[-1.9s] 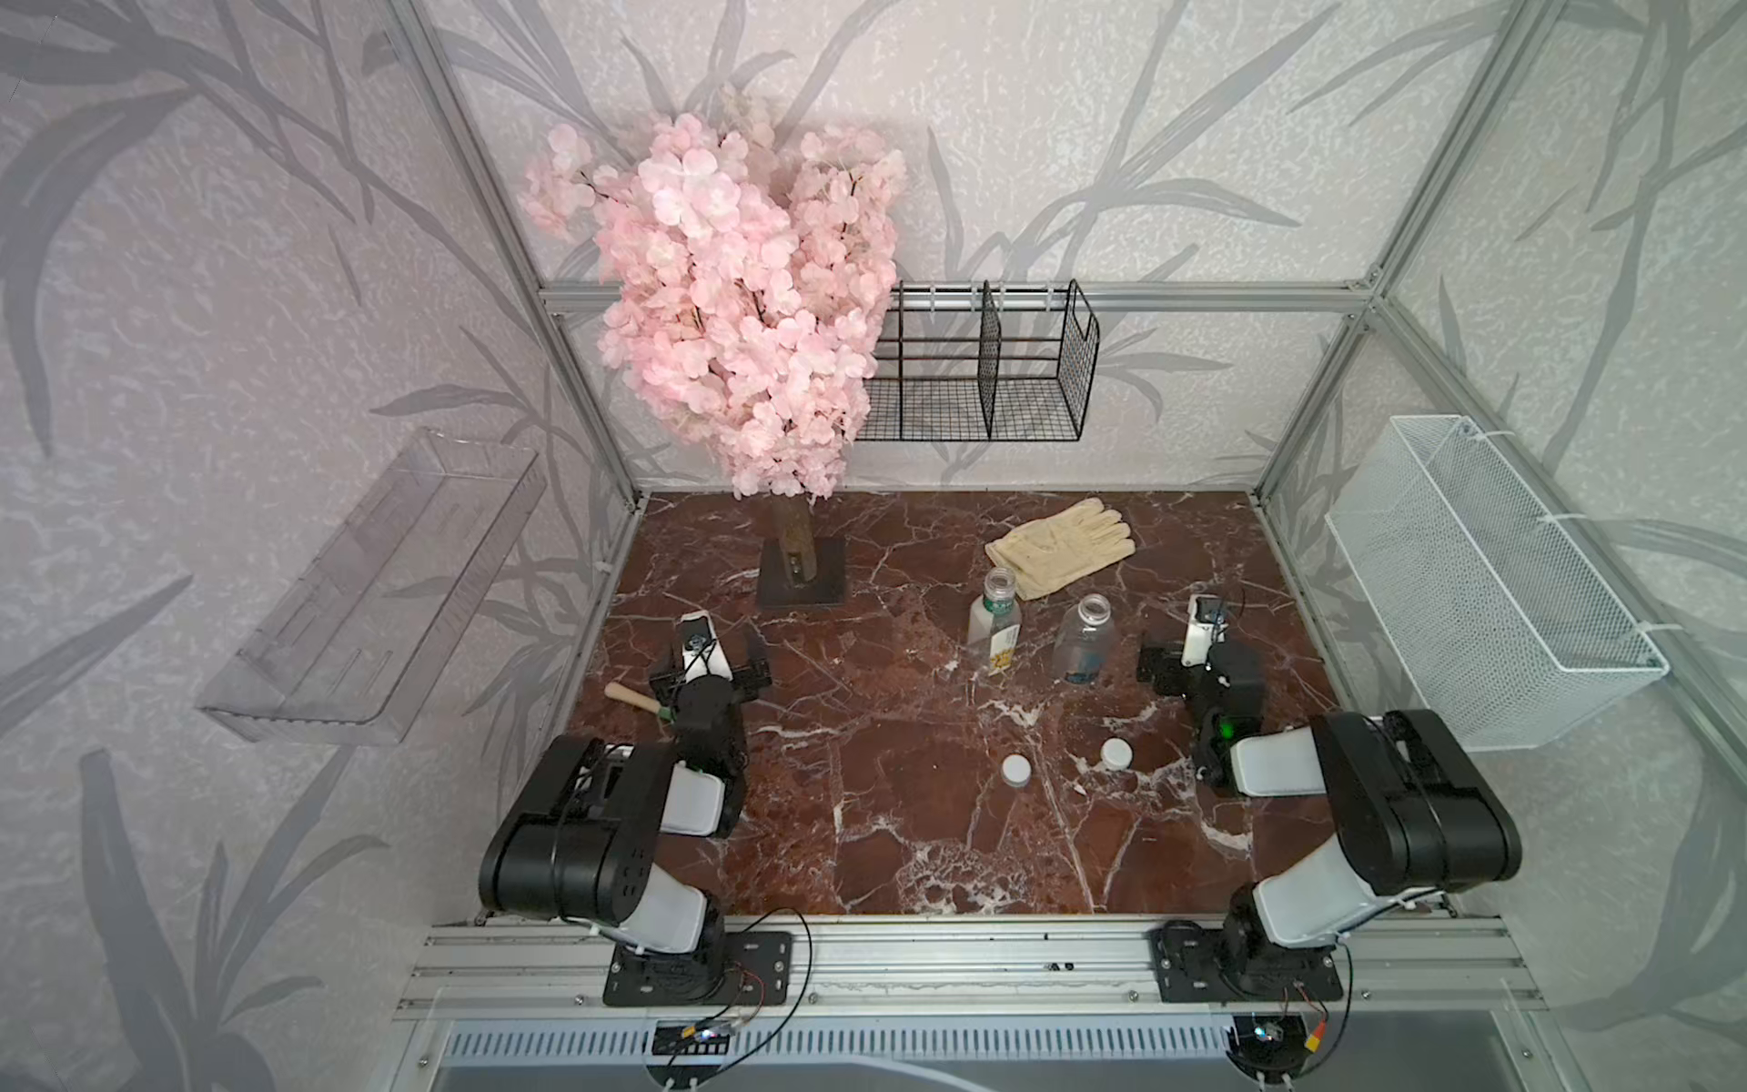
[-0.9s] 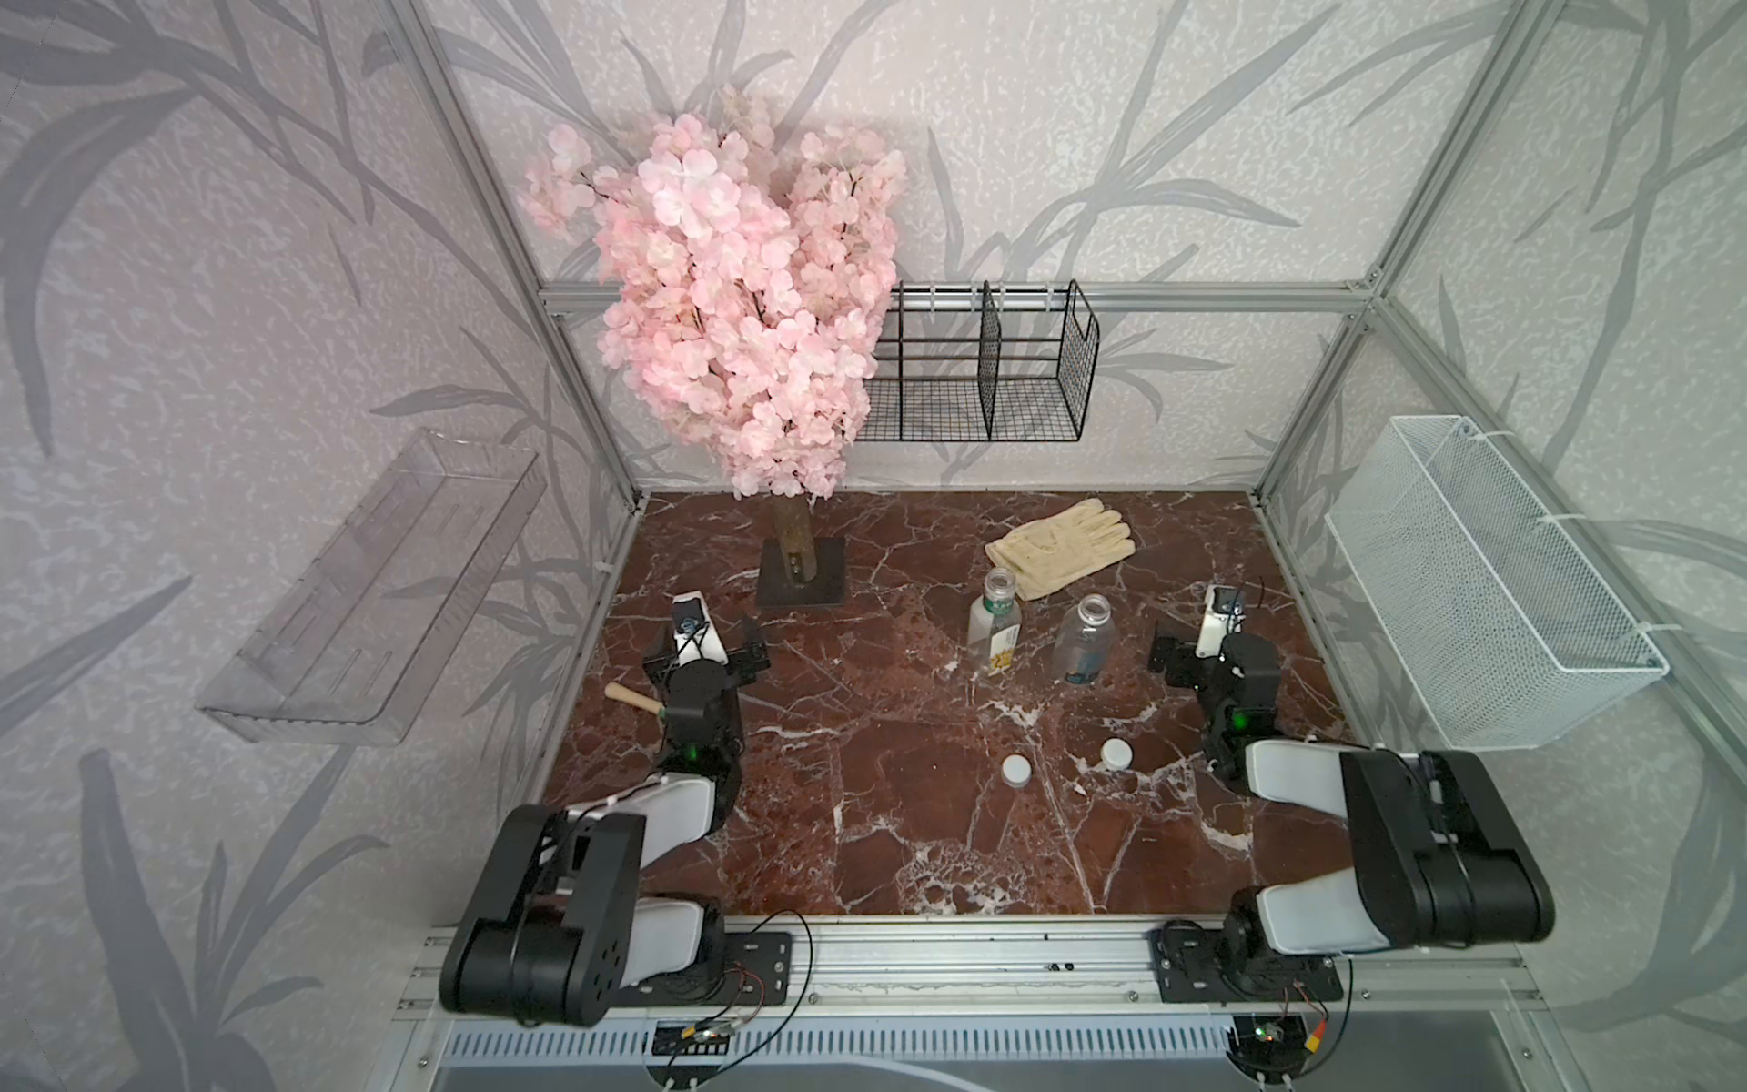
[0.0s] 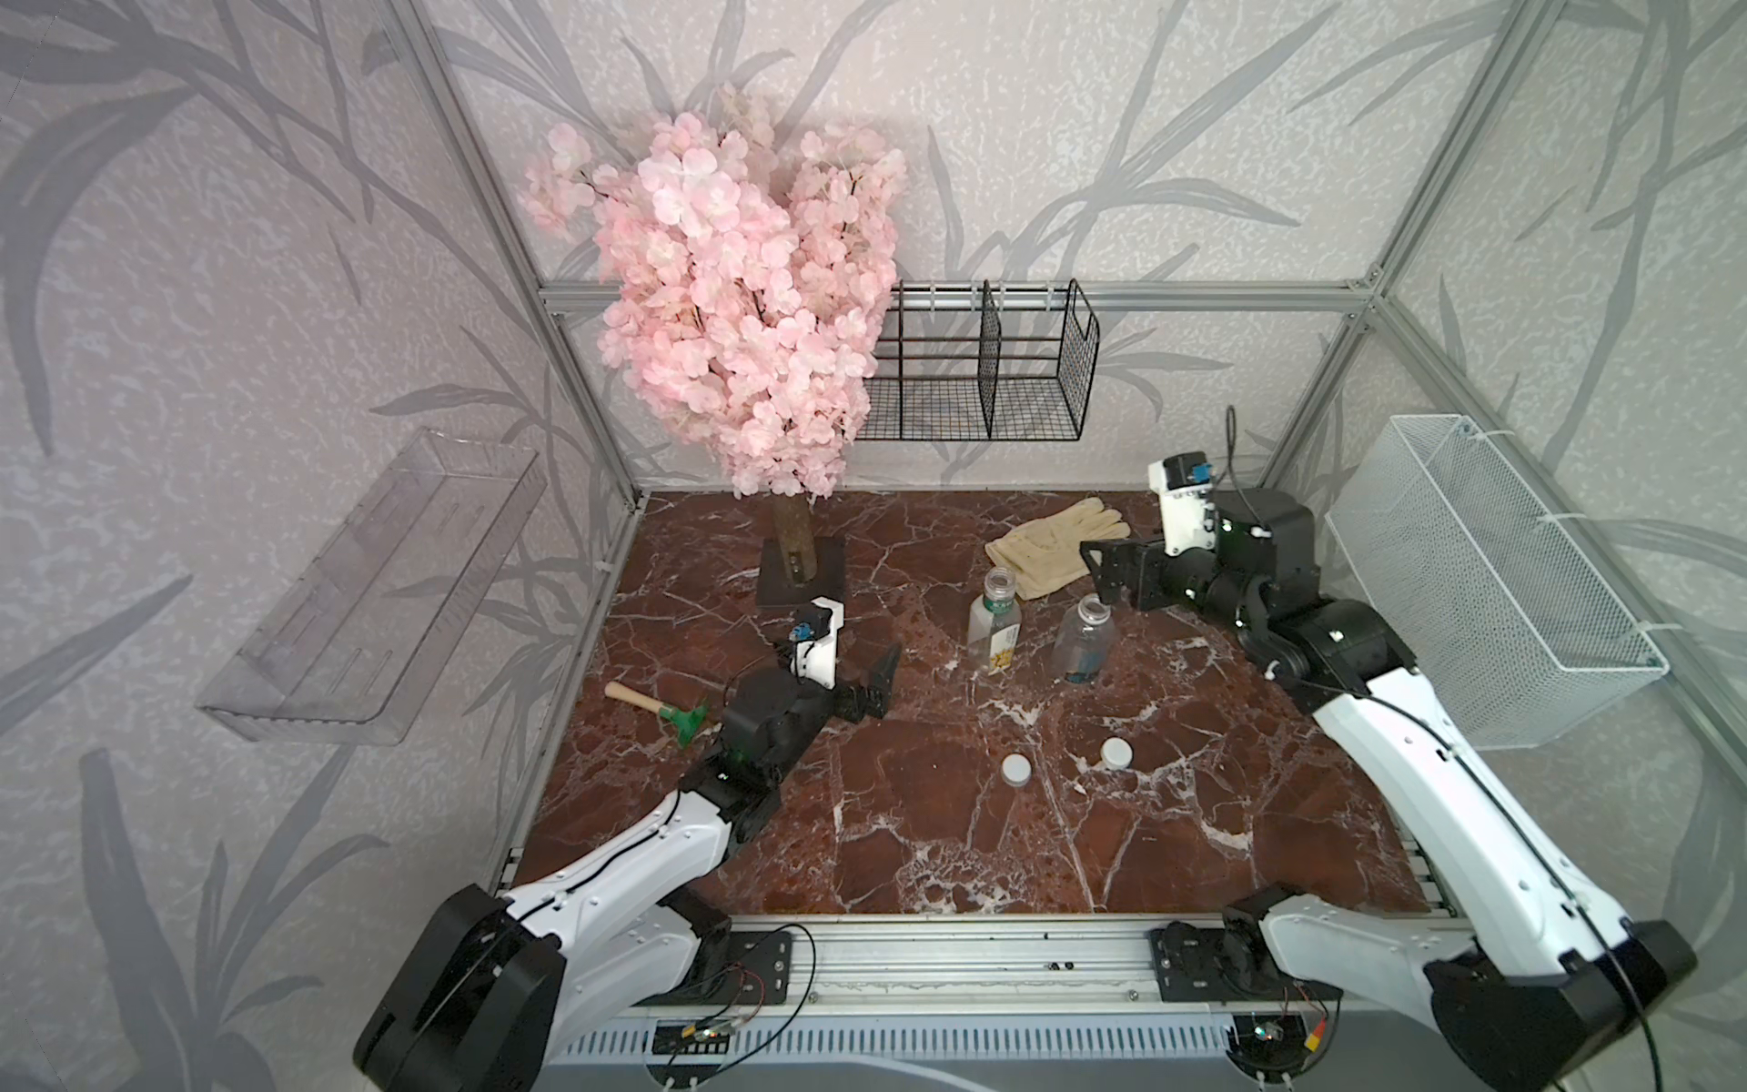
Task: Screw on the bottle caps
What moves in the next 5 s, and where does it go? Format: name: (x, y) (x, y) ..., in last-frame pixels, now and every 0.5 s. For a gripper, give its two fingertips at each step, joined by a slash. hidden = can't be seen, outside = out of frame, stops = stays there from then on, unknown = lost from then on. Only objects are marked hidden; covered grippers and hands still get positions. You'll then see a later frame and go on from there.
clear bottle with yellow label: (994, 625) (994, 625) (994, 625) (994, 625) (994, 625) (976, 640) (954, 681) (947, 698) stops
robot's left gripper: (828, 622)/(894, 645) (856, 628)/(917, 658) (859, 629)/(918, 659) (859, 629)/(918, 659) (860, 629)/(920, 660) (877, 637)/(932, 686) (889, 671)/(940, 722) (861, 668)/(922, 719) (856, 669)/(918, 719) (868, 675)/(928, 724) (903, 654)/(953, 694)
robot's right gripper: (1085, 547)/(1156, 536) (998, 596)/(1058, 573) (982, 587)/(1027, 570) (982, 593)/(1014, 580) (981, 589)/(1008, 578) (969, 607)/(995, 594) (947, 654)/(972, 637) (937, 676)/(962, 659) (931, 679)/(963, 657) (924, 657)/(971, 626) (979, 676)/(1030, 645)

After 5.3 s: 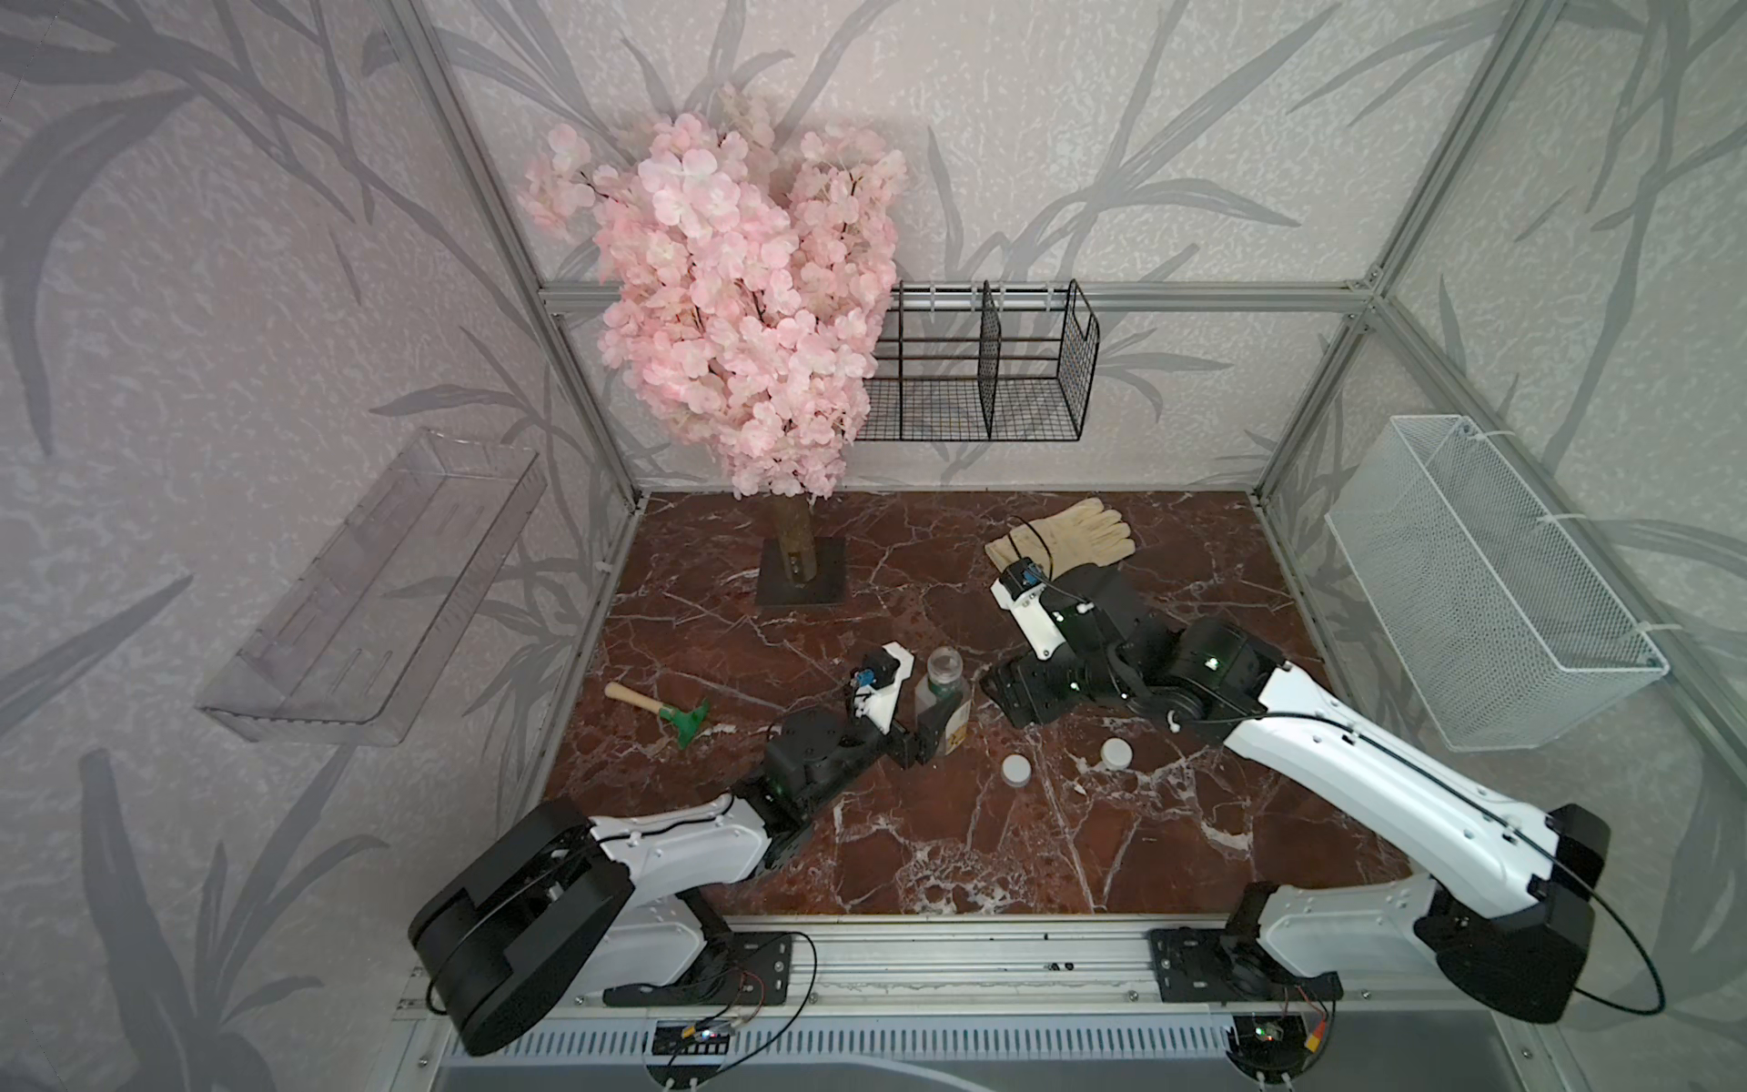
robot's right gripper: (984, 684)/(1034, 654) (981, 684)/(1032, 654) (980, 686)/(1029, 656) (978, 687)/(1028, 658) (982, 694)/(1032, 664) (1006, 746)/(1054, 716) (1001, 775)/(1042, 749) stops

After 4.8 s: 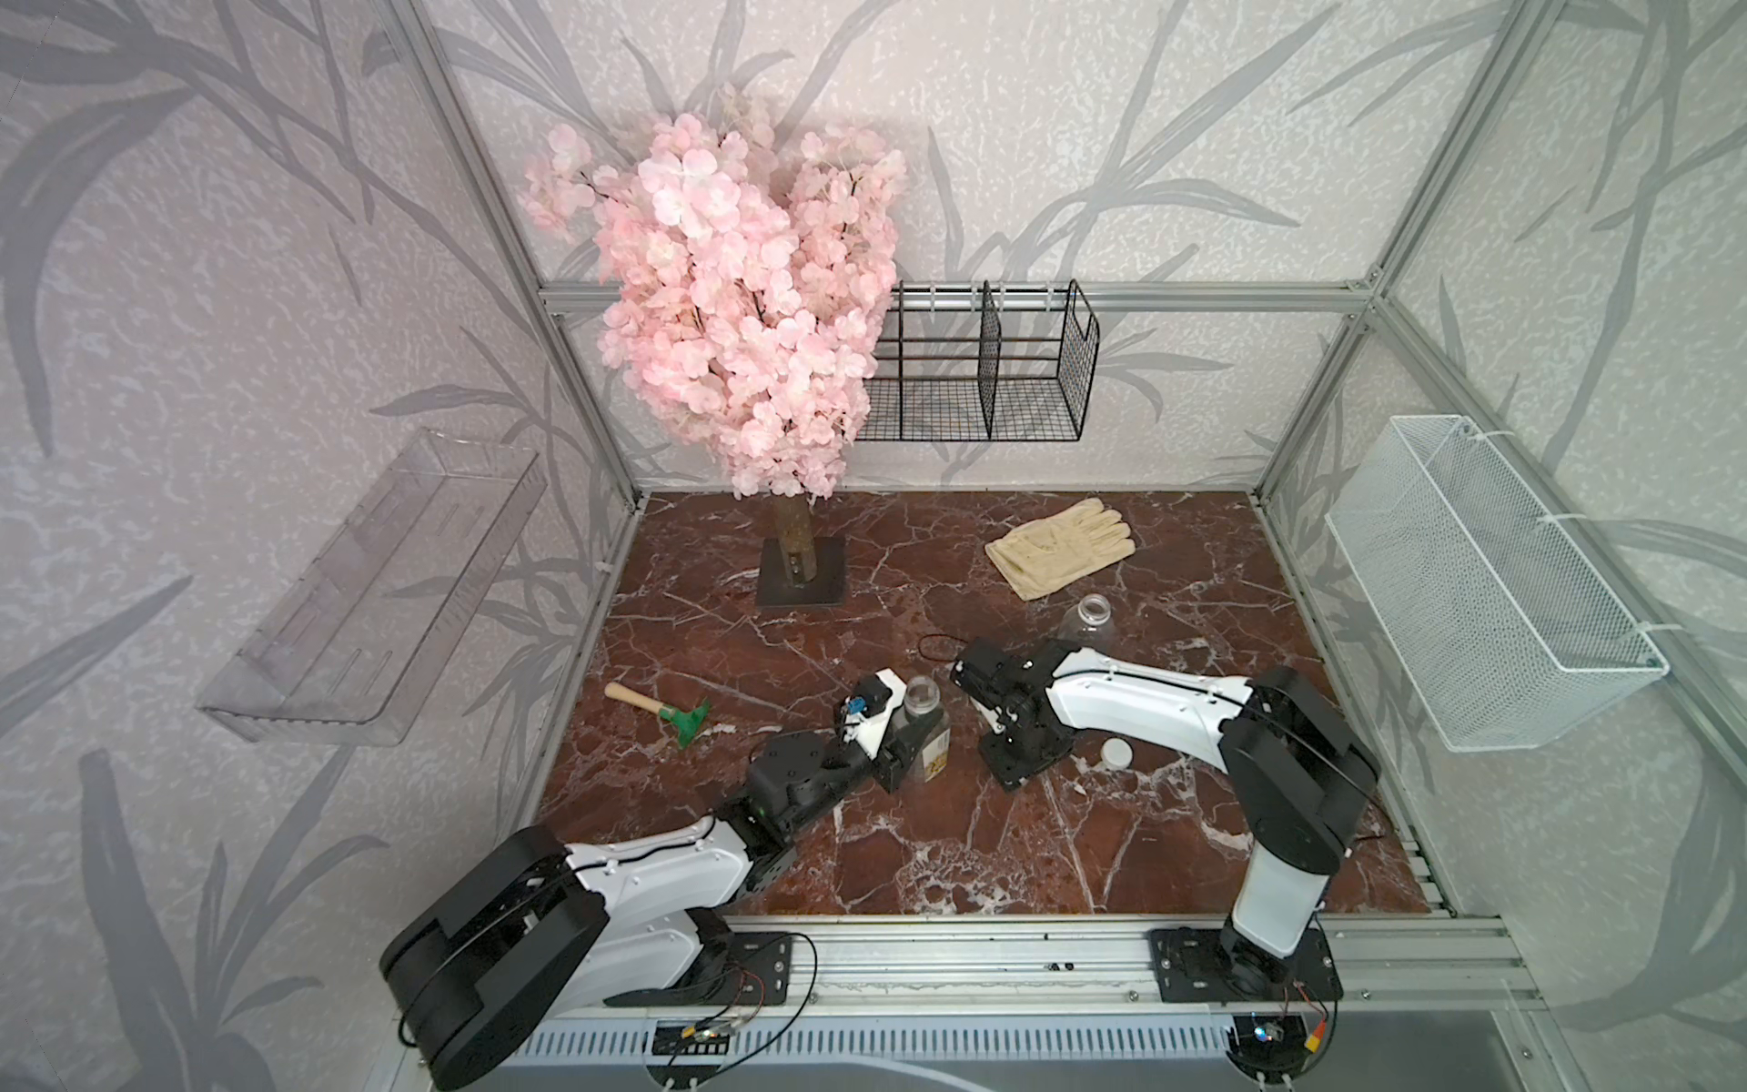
robot's right gripper: (1004, 781)/(1037, 761) (998, 777)/(1029, 761) (1005, 776)/(1032, 763) (1014, 759)/(1039, 747) (987, 677)/(1014, 666) (933, 682)/(959, 669) (919, 694)/(945, 680) stops

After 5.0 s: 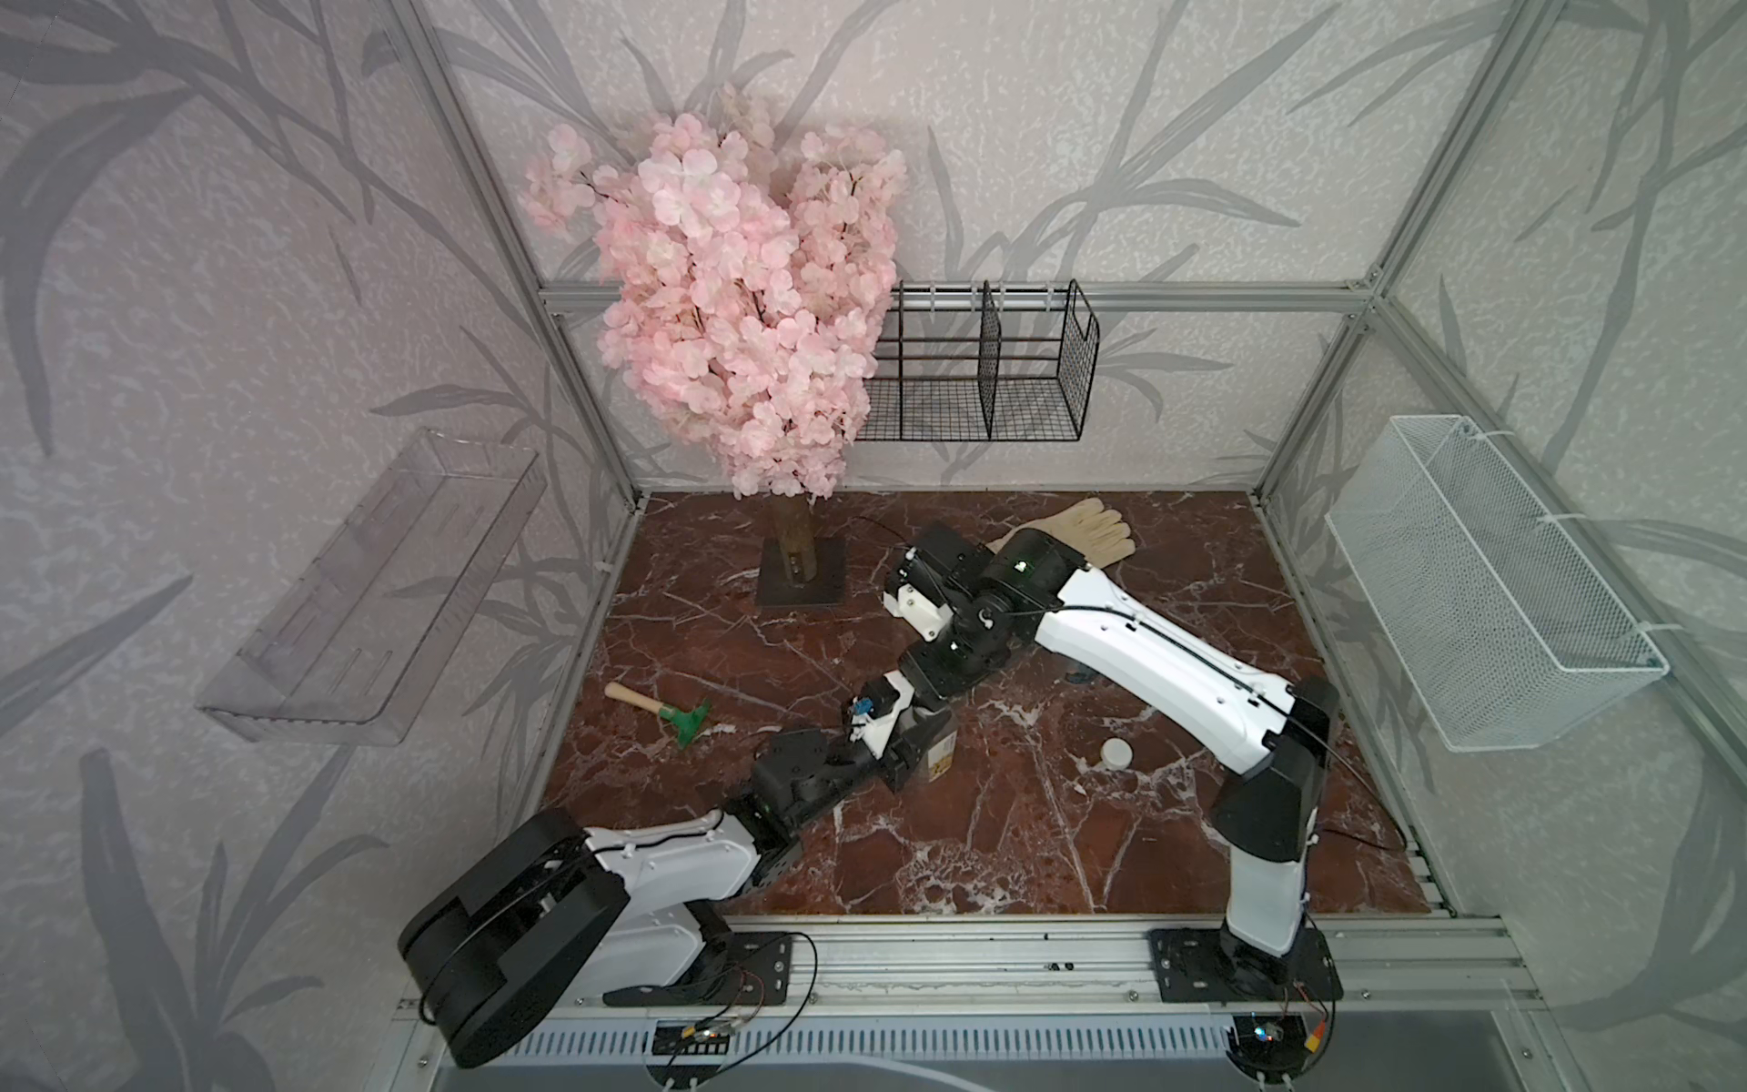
robot's right gripper: (909, 703)/(944, 681) (905, 698)/(949, 672) (905, 693)/(952, 666) (935, 676)/(983, 653) (930, 679)/(977, 658) stops

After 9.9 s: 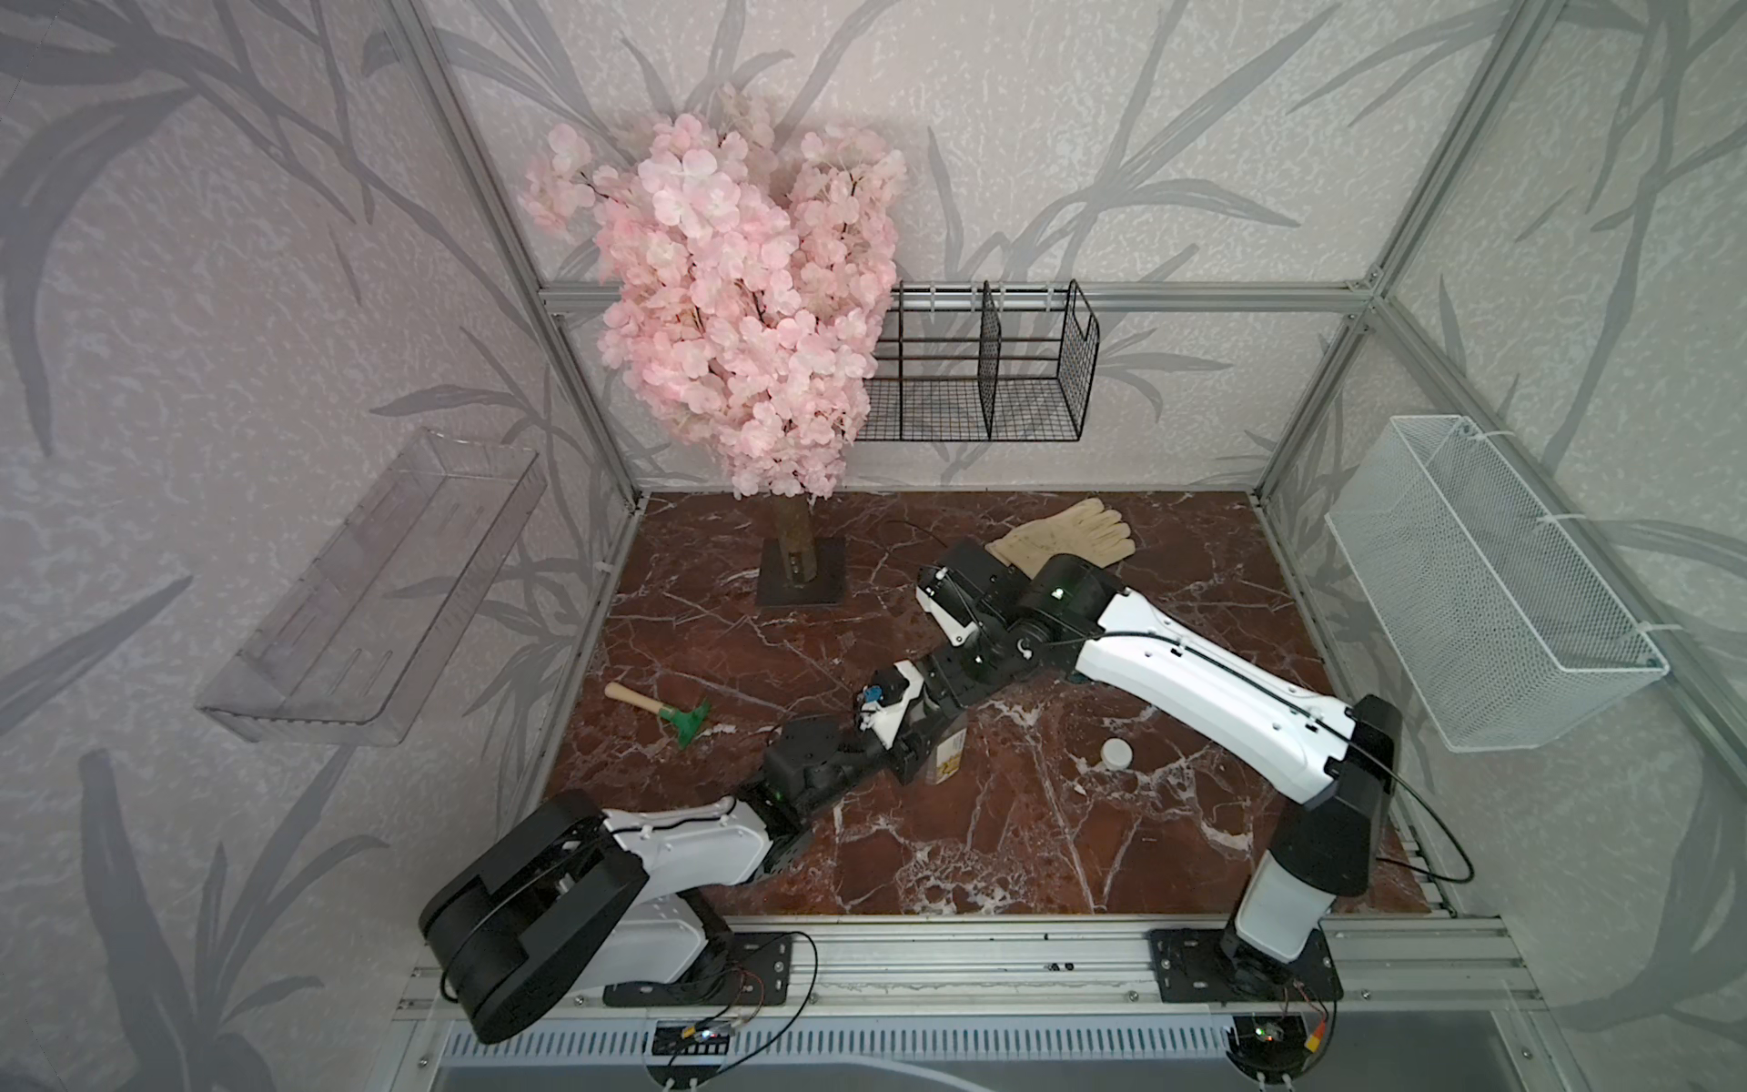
clear bottle with yellow label: (939, 732) (941, 734) (953, 747) (966, 757) stops
robot's left gripper: (939, 687)/(959, 710) (943, 689)/(962, 713) (954, 702)/(970, 729) (974, 723)/(986, 753) stops
robot's right gripper: (929, 696)/(978, 669) (925, 685)/(978, 651) (975, 699)/(999, 651) (996, 747)/(974, 681) (977, 747)/(961, 688) (974, 743)/(960, 691) (975, 744)/(963, 703) stops

